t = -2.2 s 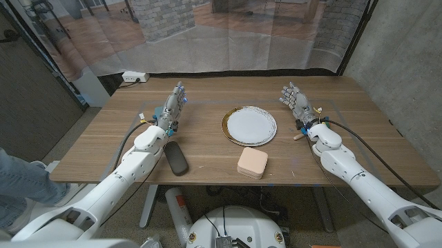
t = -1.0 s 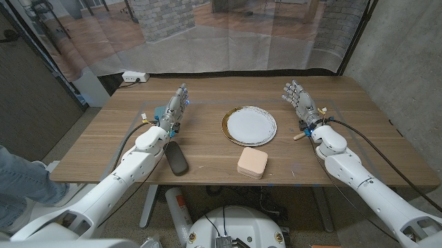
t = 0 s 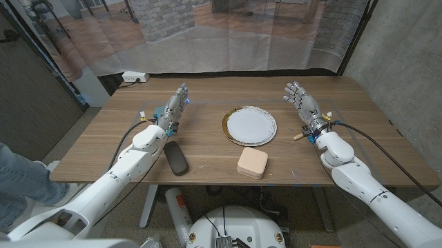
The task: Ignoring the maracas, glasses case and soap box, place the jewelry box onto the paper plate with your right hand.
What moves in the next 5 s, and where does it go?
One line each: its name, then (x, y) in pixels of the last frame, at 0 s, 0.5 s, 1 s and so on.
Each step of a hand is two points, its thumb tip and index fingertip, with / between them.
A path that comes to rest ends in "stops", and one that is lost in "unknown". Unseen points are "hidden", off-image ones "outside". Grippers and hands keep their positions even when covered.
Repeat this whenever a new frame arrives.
right: (296, 98)/(294, 82) (297, 99)/(295, 84) (296, 102)/(296, 87) (295, 105)/(294, 90) (293, 108)/(290, 94) (291, 110)/(286, 97) (287, 112)/(282, 100) (283, 114)/(277, 102) (279, 116)/(274, 104) (276, 118)/(270, 108) (273, 121)/(267, 111)

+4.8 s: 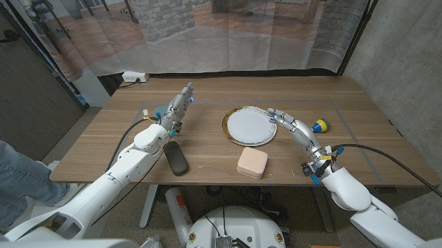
right: (274, 120)/(268, 110) (271, 123)/(266, 113) (269, 126)/(264, 116) (265, 131)/(262, 118) (260, 137)/(258, 121) (256, 142)/(255, 123) (253, 147)/(254, 125) (251, 152)/(252, 127) (248, 158)/(249, 130) (247, 162)/(248, 131) (246, 164)/(245, 133)

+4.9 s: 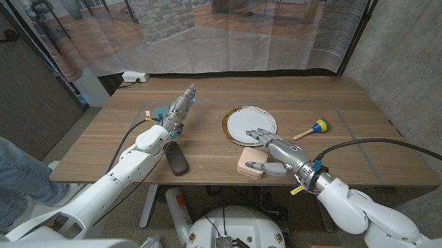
right: (246, 164)/(246, 132) (245, 166)/(244, 134) (245, 168)/(243, 135) (245, 170)/(242, 137) (246, 171)/(244, 139) (248, 173)/(245, 142) (250, 175)/(246, 144) stops

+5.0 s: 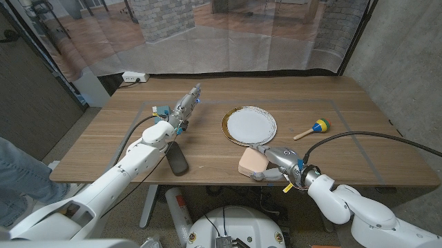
pink square jewelry box: (253, 163) (254, 158) (254, 154) (252, 149) (249, 145) (248, 140) (247, 136) (245, 133) (244, 128) (242, 124) (242, 121)
right: (251, 175)/(249, 145) (251, 172)/(250, 141) (251, 166)/(250, 136) (249, 161)/(248, 132) (246, 156)/(246, 127) (244, 152)/(244, 124) (244, 148)/(243, 121) (243, 143)/(242, 118) (241, 139)/(240, 113) (239, 135)/(239, 110) (238, 131)/(239, 107)

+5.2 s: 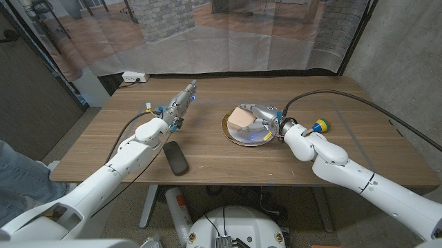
pink square jewelry box: (242, 120) (244, 119) (246, 119) (248, 118) (250, 120) stops
right: (238, 130)/(239, 105) (239, 129)/(241, 106) (241, 128)/(244, 106) (243, 127)/(246, 106) (245, 128)/(248, 107) stops

